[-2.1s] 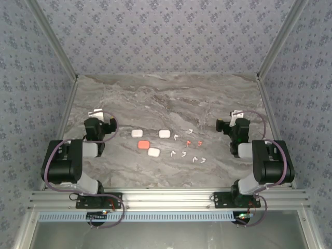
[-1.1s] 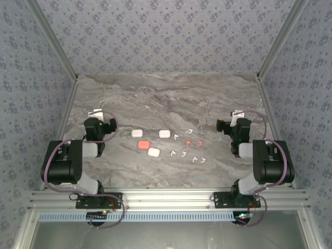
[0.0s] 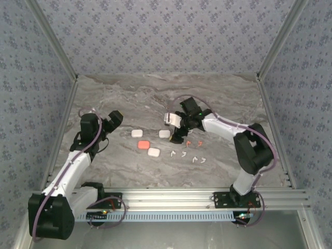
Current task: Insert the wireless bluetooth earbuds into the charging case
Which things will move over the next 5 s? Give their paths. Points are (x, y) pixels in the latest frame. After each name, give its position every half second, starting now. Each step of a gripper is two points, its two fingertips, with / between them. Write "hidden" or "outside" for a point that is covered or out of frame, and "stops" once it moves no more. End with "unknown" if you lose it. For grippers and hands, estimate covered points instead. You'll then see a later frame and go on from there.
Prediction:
white charging case: (164, 134) (164, 134) (164, 134) (167, 125) (171, 111) (171, 110) (171, 110) (172, 111) (174, 111) stops
robot's left gripper: (108, 125)/(119, 114) (107, 126)/(118, 115) (106, 128)/(118, 117) (122, 121)/(133, 113) (161, 111)/(167, 110) (168, 114)/(173, 115) (171, 115)/(173, 115) (170, 113)/(172, 113) (172, 113)/(173, 114) (175, 113)/(176, 115) (175, 114)/(177, 116)
robot's right gripper: (170, 138)/(174, 121) (167, 140)/(167, 126) (167, 138)/(167, 132) (170, 127)/(171, 120) (175, 117)/(177, 109) (173, 116)/(175, 108) (171, 118)/(173, 110) (174, 122)/(182, 103) (184, 114)/(197, 102) (180, 113)/(192, 102) (179, 112)/(191, 102)

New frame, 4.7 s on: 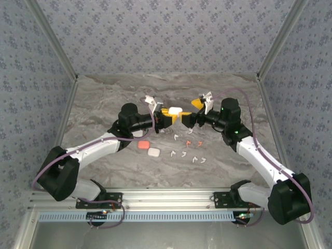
white charging case: (175, 112) (175, 112) (175, 110) (172, 113) (169, 115) (167, 116) (167, 116) (167, 116) (170, 117) (174, 118) (175, 118)
white earbud: (190, 131) (190, 131) (190, 131) (190, 131) (190, 131) (190, 131) (190, 131) (190, 131) (186, 125) (181, 117) (178, 117)
robot's left gripper: (175, 113)/(176, 116) (175, 114)/(177, 116) (175, 114)/(177, 117) (171, 117)/(172, 120) (168, 117)/(169, 121) (167, 119)/(168, 122) (167, 118)/(168, 122) (167, 119)/(168, 122) (166, 120)/(168, 123) (173, 120)/(174, 123) (175, 120)/(176, 124)
robot's right gripper: (180, 113)/(191, 103) (179, 111)/(191, 100) (180, 107)/(193, 97) (193, 104)/(207, 101) (192, 127)/(201, 128) (188, 128)/(195, 129) (188, 129)/(194, 129) (190, 129)/(193, 129) (193, 116)/(196, 115) (185, 110)/(188, 107) (180, 111)/(183, 108)

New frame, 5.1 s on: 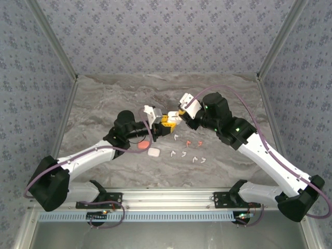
white charging case: (175, 118) (175, 119) (175, 118) (175, 117) (175, 117) (175, 117) (174, 115) (163, 112) (155, 111) stops
white earbud: (178, 117) (178, 119) (179, 118) (179, 117) (178, 118) (178, 119) (177, 118) (167, 113) (159, 112) stops
robot's left gripper: (175, 120)/(176, 124) (175, 121)/(176, 124) (175, 121)/(176, 124) (175, 119)/(176, 122) (175, 119)/(177, 122) (175, 119)/(177, 122) (175, 118)/(177, 121) (163, 115)/(165, 118) (155, 114)/(157, 117) stops
robot's right gripper: (180, 111)/(183, 108) (180, 113)/(183, 109) (182, 112)/(184, 109) (182, 111)/(184, 108) (181, 111)/(183, 108) (179, 114)/(181, 111) (179, 110)/(186, 101) (186, 105)/(194, 102) (177, 131)/(183, 129) (170, 134)/(176, 132) (171, 136)/(176, 133)

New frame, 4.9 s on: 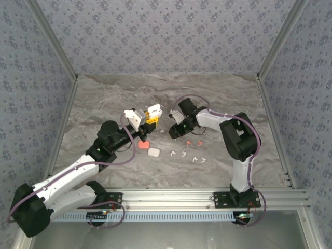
white charging case: (155, 112) (156, 112) (156, 112) (157, 113) (161, 115) (165, 117) stops
white earbud: (159, 112) (160, 113) (160, 113) (161, 114) (165, 116) (169, 118) (169, 118) hidden (170, 118) hidden hidden
white earbud: (176, 137) (176, 137) (176, 138) (178, 131) (178, 118) (172, 115) (167, 115) (165, 118) stops
robot's left gripper: (155, 115)/(158, 117) (156, 115)/(158, 118) (156, 115)/(158, 118) (156, 115)/(159, 118) (161, 118)/(164, 120) (166, 120)/(168, 123) (167, 120)/(169, 122) stops
robot's right gripper: (171, 136)/(176, 133) (173, 136)/(176, 134) (174, 137)/(177, 136) (178, 137)/(180, 136) (182, 112)/(183, 110) (172, 114)/(174, 112) (167, 113)/(169, 111) (166, 115)/(167, 113) (166, 114)/(172, 107) (175, 111)/(184, 104) (164, 117)/(170, 111)

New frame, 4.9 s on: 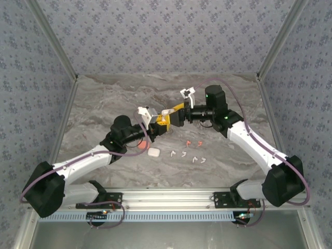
white charging case: (168, 116) (168, 117) (168, 119) (167, 116) (168, 114) (172, 118) stops
robot's left gripper: (169, 119)/(170, 121) (169, 119)/(171, 122) (169, 121)/(170, 123) (166, 118)/(168, 120) (168, 114)/(170, 115) (171, 119)/(174, 118) (168, 117)/(176, 116) (151, 105)/(163, 104) (122, 111)/(138, 108) (108, 116)/(125, 111) (106, 118)/(123, 112)
robot's right gripper: (165, 117)/(171, 111) (166, 117)/(170, 110) (168, 119)/(172, 113) (187, 109)/(200, 101) (207, 105)/(221, 105) (210, 104)/(219, 108) (206, 106)/(217, 109) (184, 123)/(198, 115) (163, 147)/(173, 134) (153, 156)/(160, 142) (154, 160)/(159, 147)

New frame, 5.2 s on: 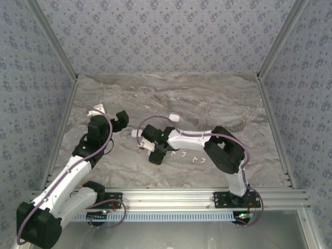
white charging case: (154, 152) (153, 153) (164, 127) (169, 115) (170, 113) (171, 114) (172, 115) stops
robot's left gripper: (105, 118)/(122, 112) (105, 119)/(122, 113) (119, 106)/(133, 104) (149, 110)/(157, 113) (165, 114)/(169, 118) (169, 117)/(171, 119) (169, 116)/(172, 118) (172, 116)/(173, 117) (172, 119)/(173, 122) stops
robot's right gripper: (155, 159)/(160, 148) (156, 157)/(158, 150) (165, 132)/(169, 124) (174, 120)/(177, 112) (173, 119)/(177, 110) (172, 119)/(175, 110) (172, 120)/(175, 111) (172, 124)/(177, 108) (181, 118)/(192, 101) (179, 116)/(188, 101) (178, 109)/(189, 95)

